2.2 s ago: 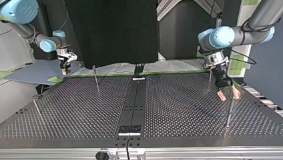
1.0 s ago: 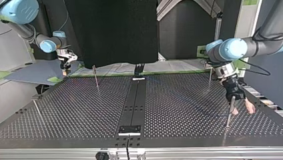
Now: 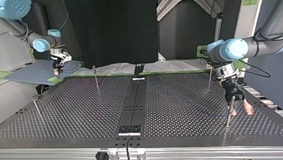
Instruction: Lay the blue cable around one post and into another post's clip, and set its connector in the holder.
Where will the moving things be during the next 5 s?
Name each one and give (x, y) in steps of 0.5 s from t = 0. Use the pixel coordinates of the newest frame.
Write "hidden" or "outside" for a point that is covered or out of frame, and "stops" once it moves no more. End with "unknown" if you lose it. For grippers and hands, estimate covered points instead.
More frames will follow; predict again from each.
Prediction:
blue cable: (164, 89) (162, 88) (160, 88) (159, 88) (155, 86) (150, 84) (152, 85) stops
robot's right gripper: (58, 71) (59, 70) (57, 75) (51, 81) (37, 88) (22, 93) (27, 89) (29, 90) (30, 91) (34, 90) (34, 92)

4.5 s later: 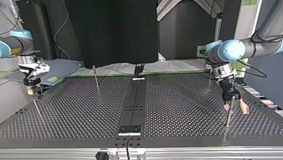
robot's right gripper: (34, 90) (34, 92) (35, 92) (35, 93) (35, 93) (34, 93) (34, 93) (37, 93) (37, 94) (37, 95) (39, 94)

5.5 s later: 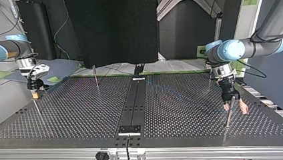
robot's left gripper: (234, 107) (234, 107) (226, 104) (221, 95) (226, 94) (224, 89) (218, 80) (190, 65) (180, 63) (168, 54) (156, 44)

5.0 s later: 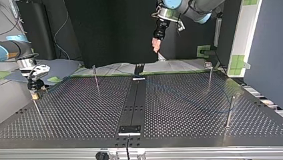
robot's left gripper: (156, 44) (147, 36) (141, 30) (153, 41) (164, 46) (164, 46) (161, 45) stops

